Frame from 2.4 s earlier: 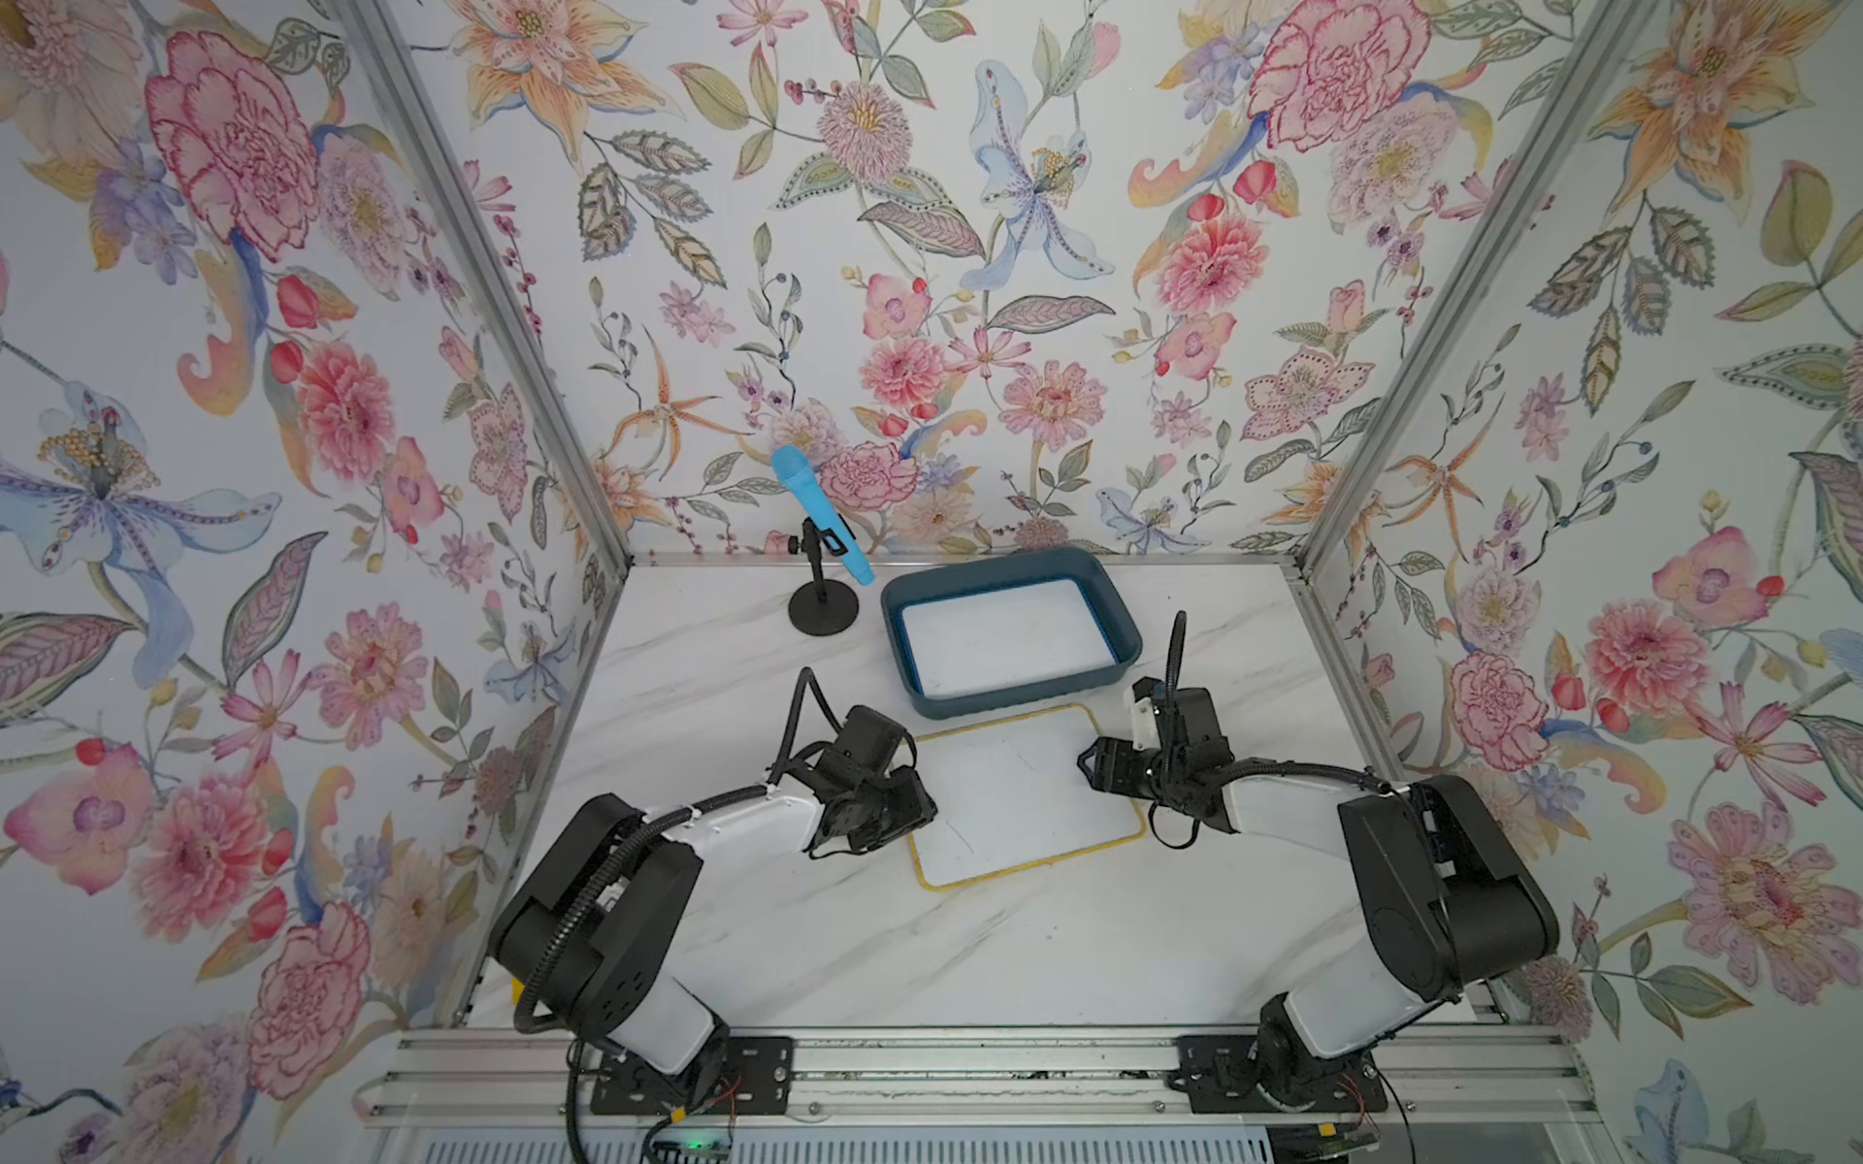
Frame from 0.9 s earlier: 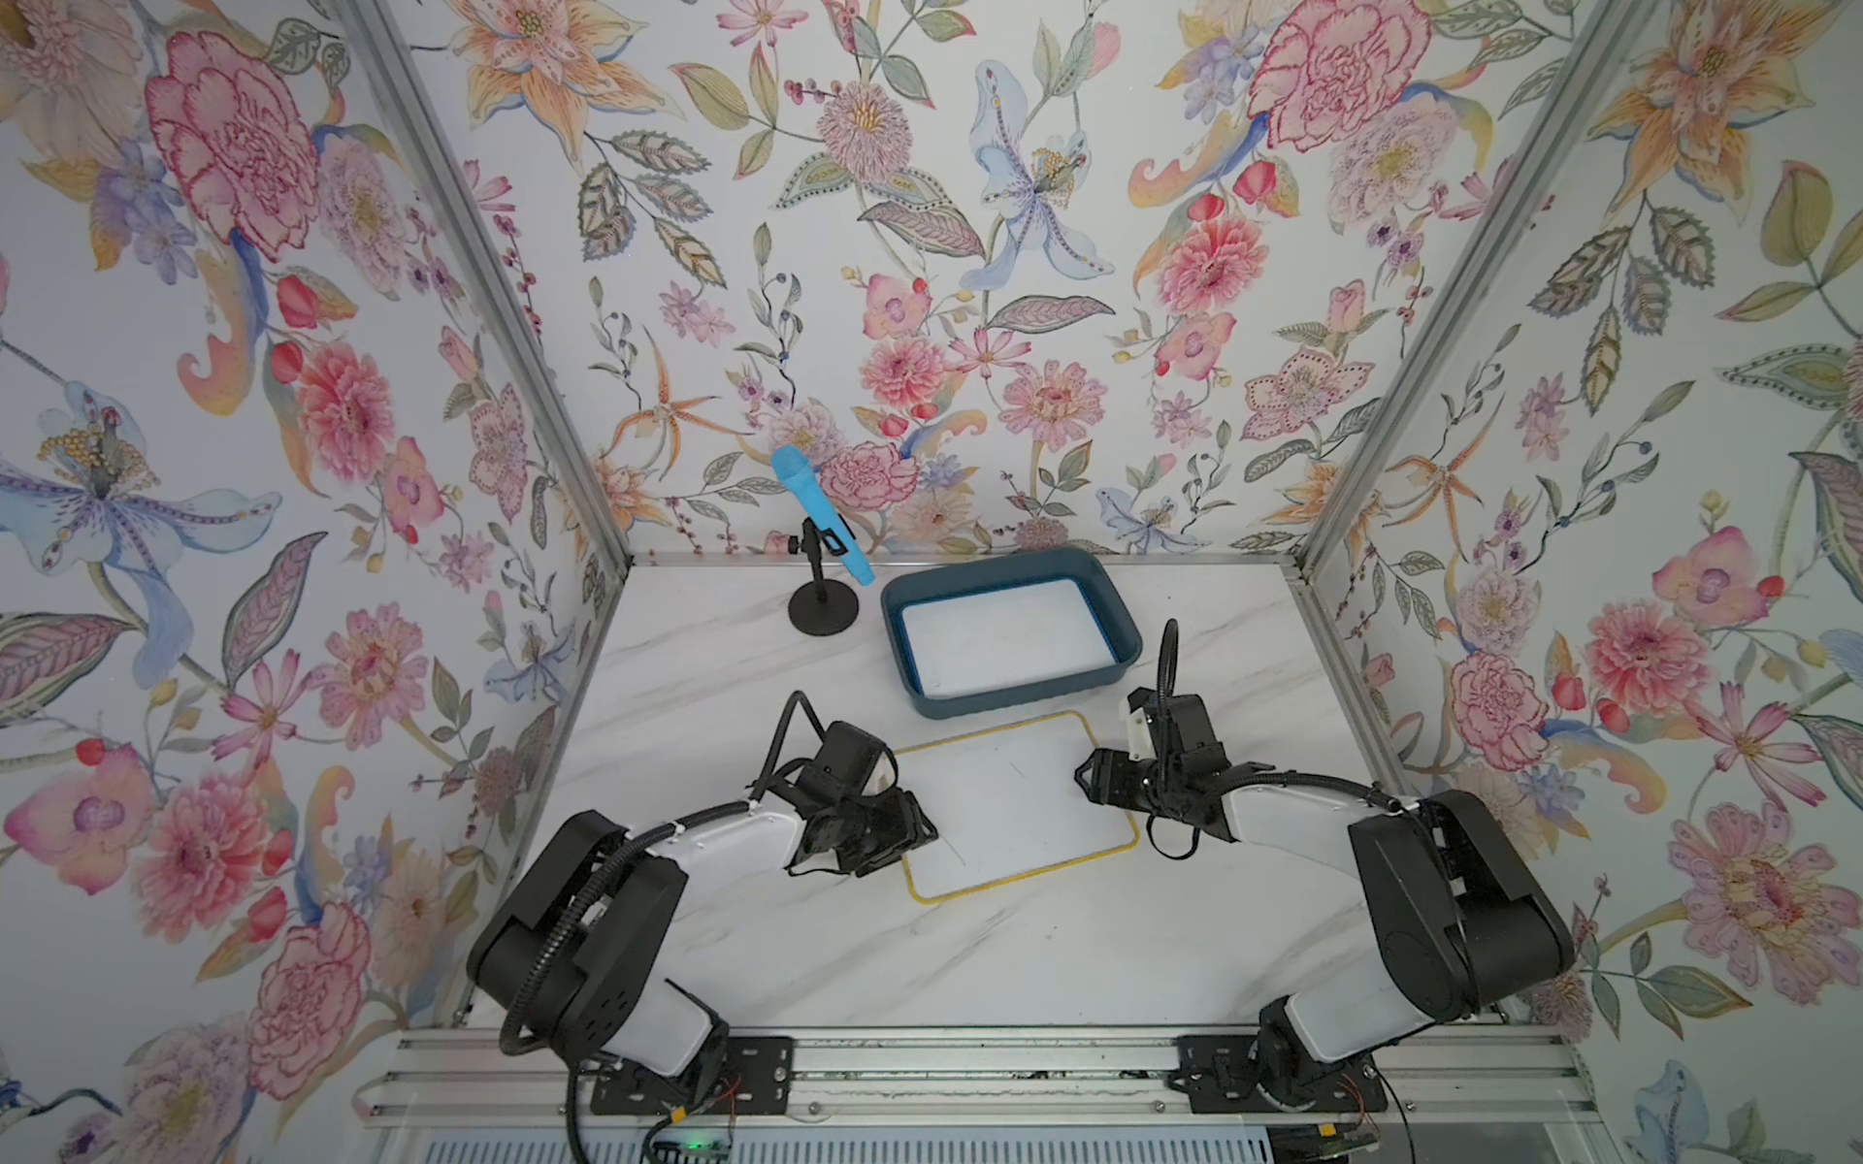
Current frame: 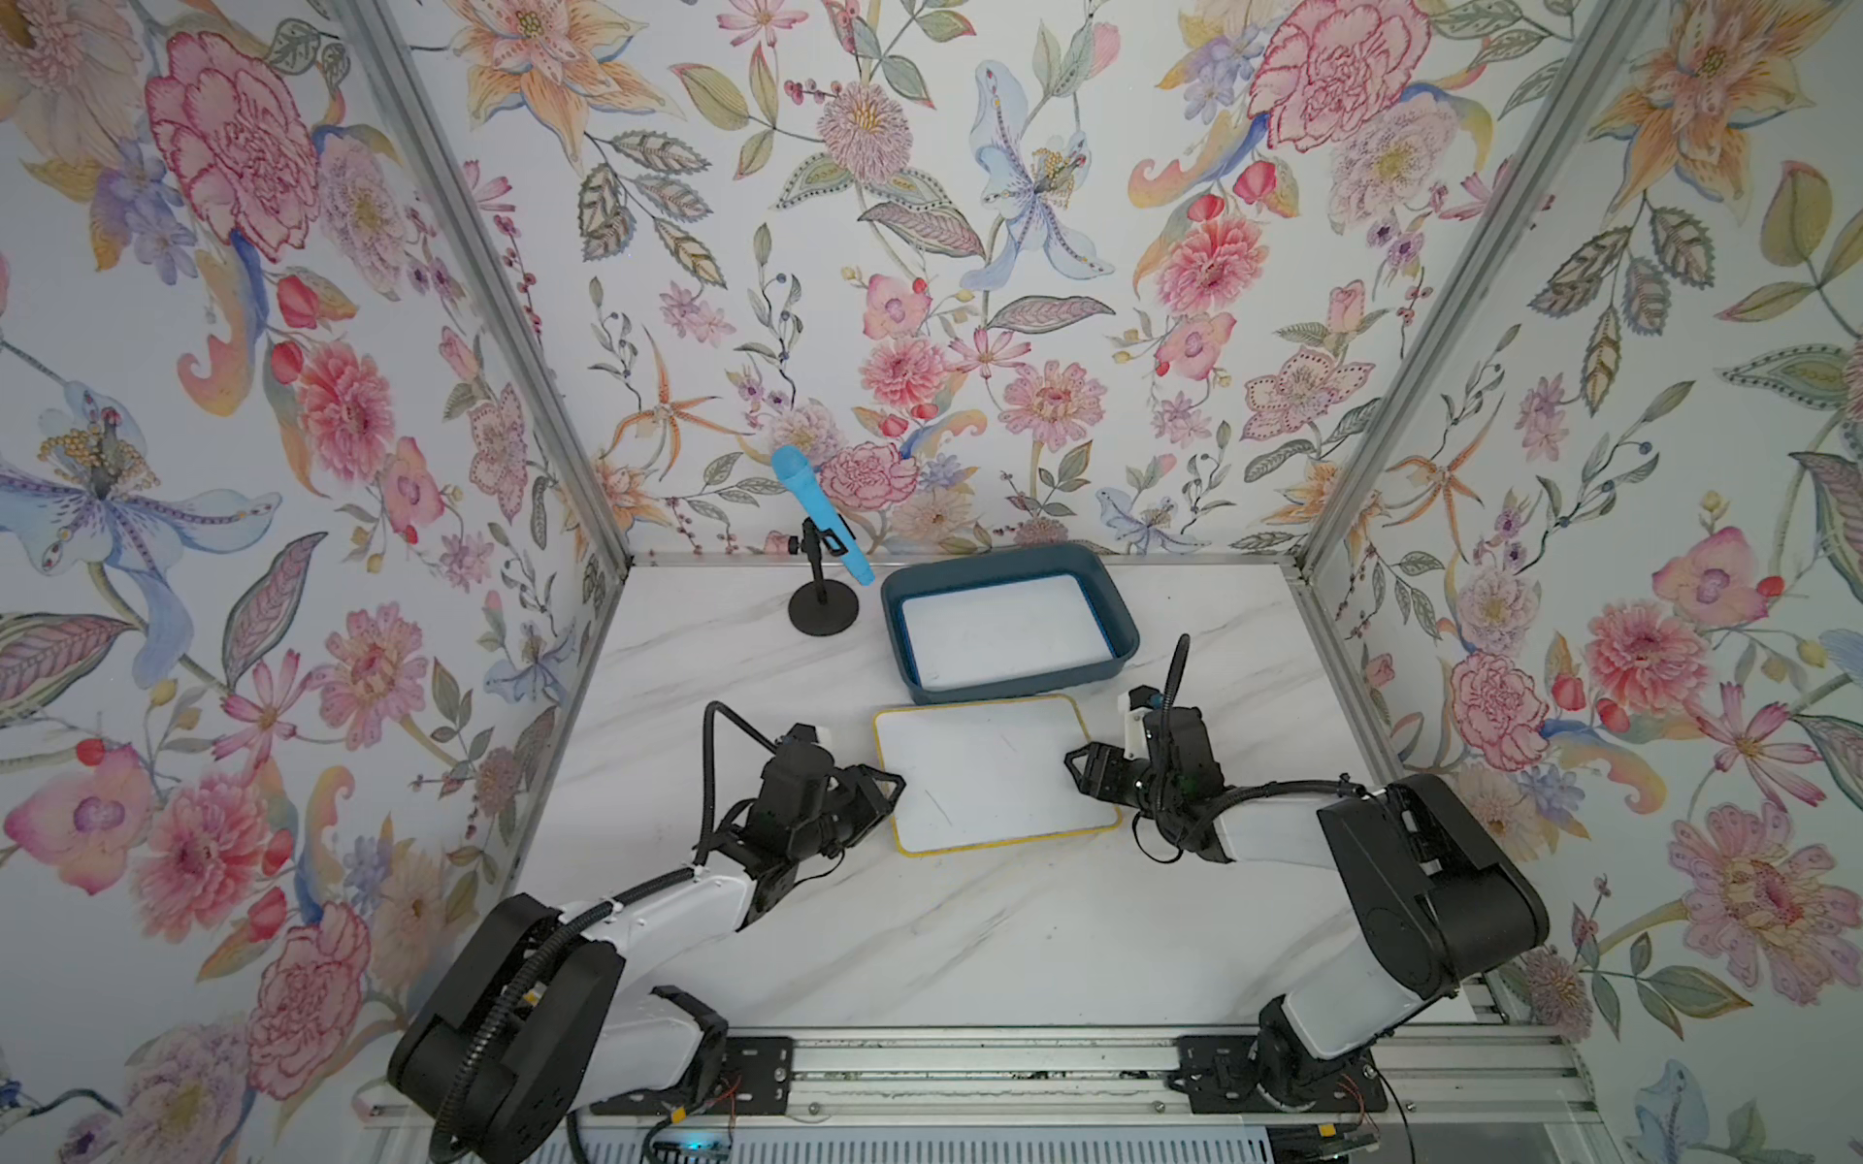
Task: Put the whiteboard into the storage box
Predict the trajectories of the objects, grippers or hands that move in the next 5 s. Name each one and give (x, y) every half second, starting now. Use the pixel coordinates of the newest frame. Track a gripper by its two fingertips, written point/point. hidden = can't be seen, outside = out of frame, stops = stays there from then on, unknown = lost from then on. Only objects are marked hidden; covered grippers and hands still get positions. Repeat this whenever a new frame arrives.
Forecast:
yellow-framed whiteboard: (996, 771) (991, 786) (970, 821) (961, 826) (962, 819) (966, 807) (969, 794) (957, 787) (941, 781) (926, 775) (923, 774)
robot's left gripper: (890, 798)/(907, 782) (890, 834)/(900, 822) (867, 847)/(901, 834) (816, 909)/(853, 891) (881, 886)/(910, 865) (878, 878)/(903, 852) (871, 852)/(894, 830) (870, 834)/(889, 821) (880, 777)/(886, 773) (980, 799)/(986, 796) (773, 777)/(806, 761)
robot's right gripper: (1063, 768)/(1095, 776) (1065, 769)/(1096, 777) (1049, 804)/(1078, 813) (1049, 809)/(1078, 821) (1062, 791)/(1093, 802) (1055, 785)/(1082, 792) (1057, 784)/(1082, 793) (1062, 800)/(1089, 810) (1067, 797)/(1095, 807) (1038, 845)/(1062, 855) (1048, 851)/(1081, 866)

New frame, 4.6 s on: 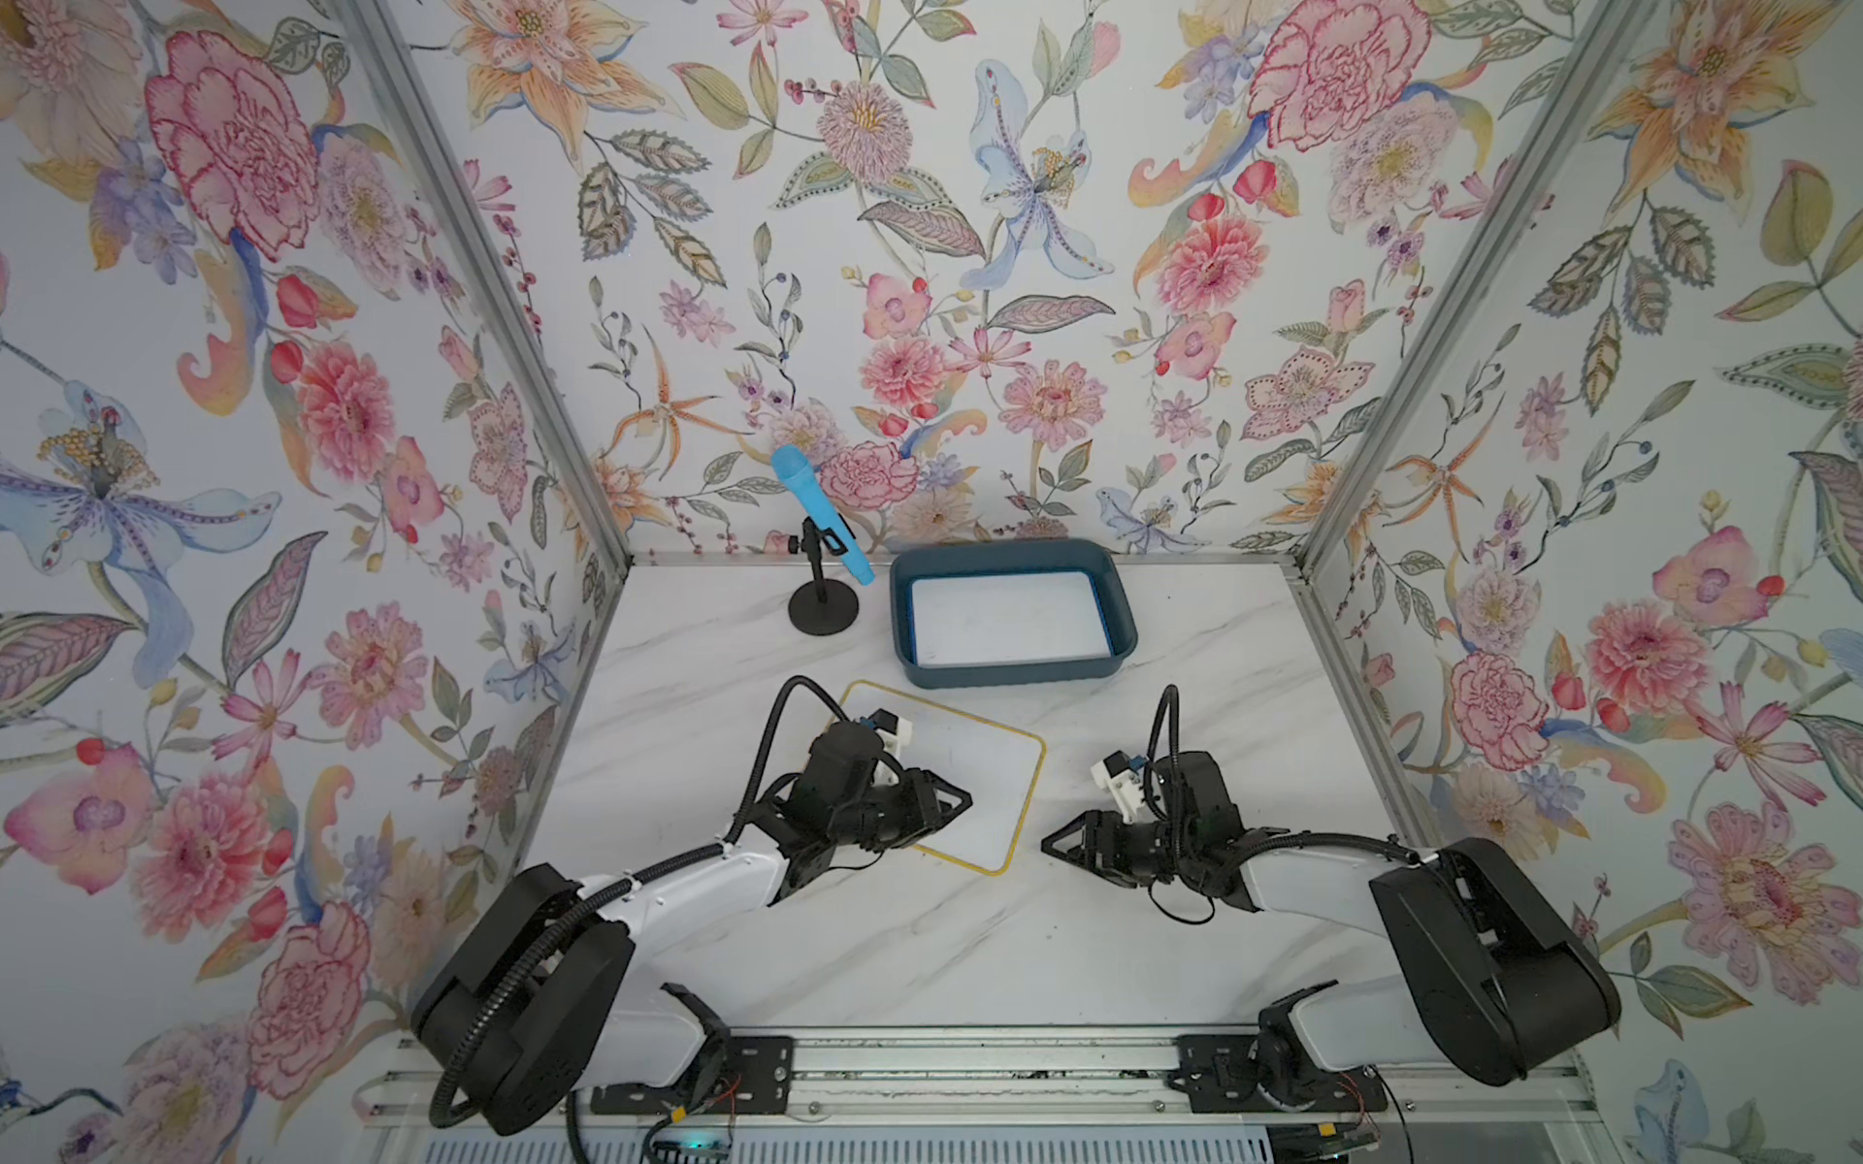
yellow-framed whiteboard: (923, 774) (923, 774) (925, 772) (938, 761) (956, 753) (970, 766) (975, 777) stops
robot's left gripper: (952, 807)/(968, 798) (760, 776)/(794, 762) (798, 784)/(832, 778) (824, 790)/(852, 779) (864, 811)/(883, 793) (898, 861)/(915, 841) (954, 770)/(964, 760) (896, 833)/(916, 821) (861, 870)/(884, 854) (886, 851)/(908, 835) (881, 849)/(901, 831)
robot's right gripper: (1045, 847)/(1069, 858) (1040, 850)/(1075, 866) (1001, 822)/(1037, 840) (1006, 811)/(1039, 830) (1035, 767)/(1071, 778) (1050, 765)/(1088, 774) (973, 871)/(999, 873) (1072, 754)/(1106, 767) (1060, 730)/(1096, 739) (1035, 738)/(1069, 740) (1047, 774)/(1084, 776)

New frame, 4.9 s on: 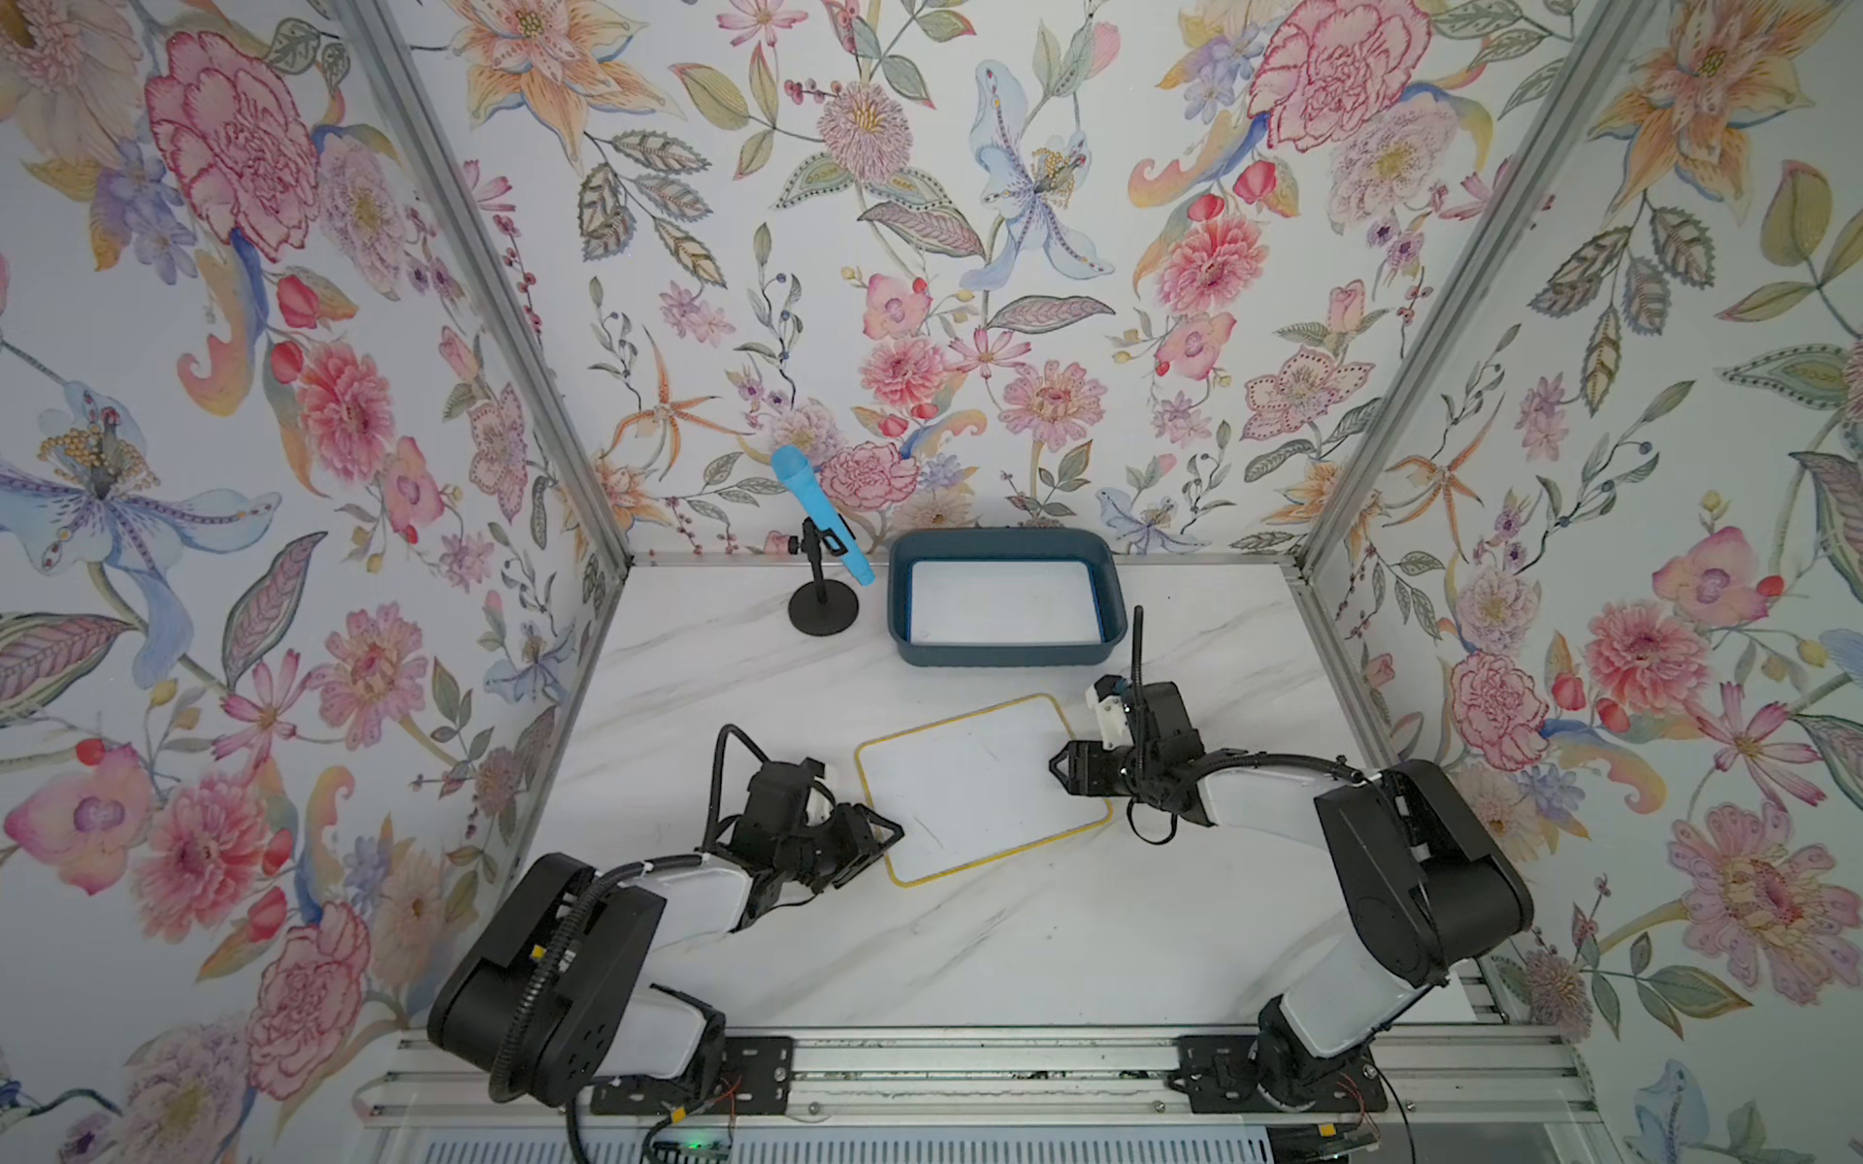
yellow-framed whiteboard: (981, 786) (984, 802) (981, 781) (995, 753) (993, 769) (920, 850) (920, 850) (921, 847) (932, 824) (938, 811) (944, 798)
robot's left gripper: (884, 850)/(903, 833) (870, 835)/(889, 815) (869, 787)/(884, 770) (890, 723)/(898, 715) (969, 744)/(974, 740) (985, 833)/(990, 828) (839, 832)/(872, 813) (768, 943)/(823, 910) (828, 887)/(866, 851) (842, 872)/(881, 841) (841, 846)/(879, 817)
robot's right gripper: (1046, 768)/(1082, 769) (1051, 804)/(1089, 808) (1051, 813)/(1088, 818) (1057, 808)/(1090, 816) (1062, 784)/(1094, 793) (1032, 828)/(1054, 835) (1040, 833)/(1068, 841) (1037, 823)/(1070, 829) (1014, 809)/(1047, 809) (1017, 797)/(1051, 796) (1020, 795)/(1054, 795)

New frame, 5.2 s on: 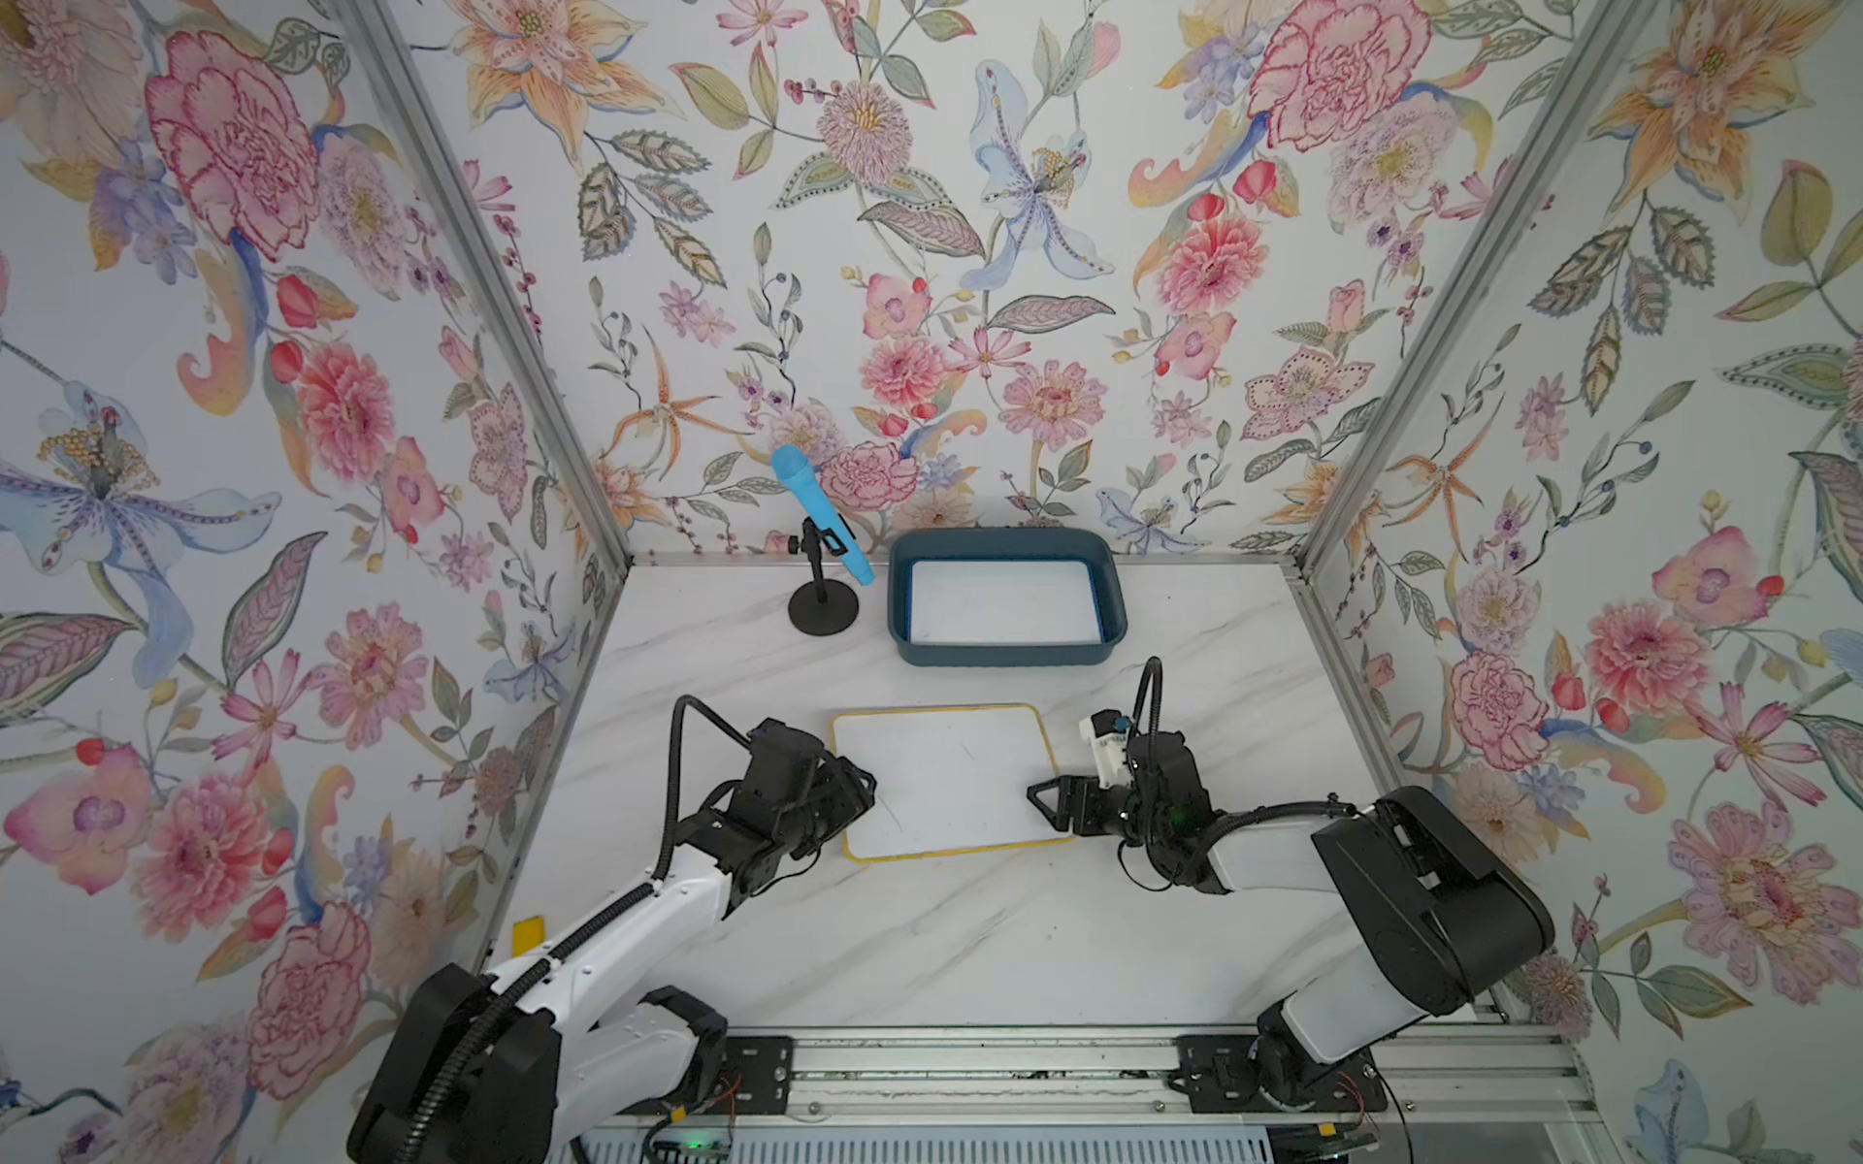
yellow-framed whiteboard: (949, 780) (969, 730) (978, 730) (1001, 722) (993, 649) (1007, 567) (1009, 545) (1009, 547) (1007, 578) (1004, 602) (1001, 605)
robot's left gripper: (843, 808)/(877, 781) (885, 689)/(900, 671) (951, 793)/(963, 774) (972, 754)/(976, 751) (978, 683)/(984, 679) (1016, 601)/(1019, 595) (1041, 566)/(1043, 561) (1014, 585)/(1015, 578) (1003, 629)/(1004, 610) (995, 639)/(996, 615) (970, 645)/(1007, 602)
robot's right gripper: (1026, 799)/(1060, 799) (1016, 820)/(1047, 818) (1012, 859)/(1032, 857) (1017, 864)/(1035, 864) (1075, 835)/(1105, 844) (1087, 832)/(1120, 845) (1085, 834)/(1117, 846) (1084, 836)/(1116, 849) (1081, 837)/(1113, 851) (1079, 837)/(1111, 851) (1085, 828)/(1124, 843)

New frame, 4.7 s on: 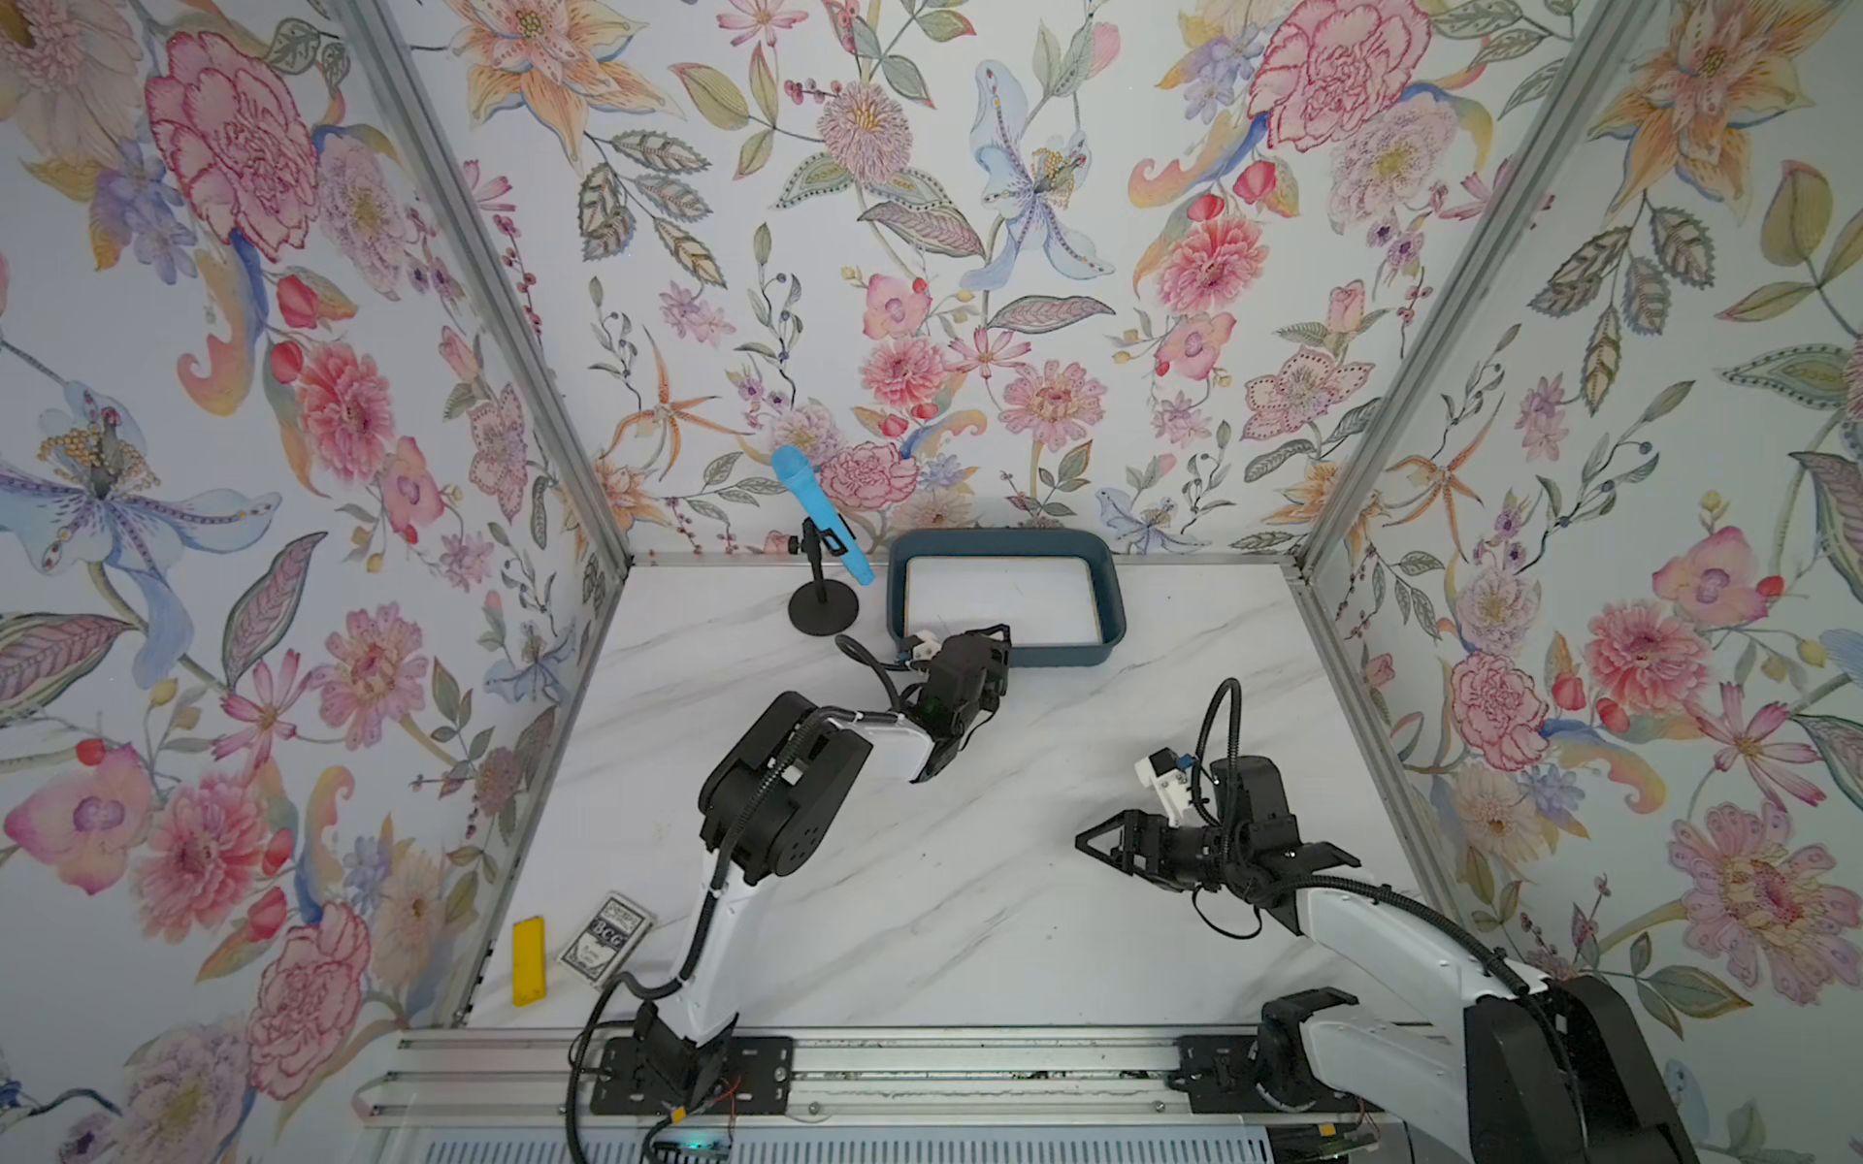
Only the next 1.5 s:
robot's left gripper: (999, 645)/(1002, 623) (869, 631)/(932, 597) (601, 787)/(680, 746) (608, 746)/(685, 721)
robot's right gripper: (1078, 840)/(1110, 854) (1102, 773)/(1150, 787) (1227, 719)/(1298, 745) (1199, 718)/(1273, 728)

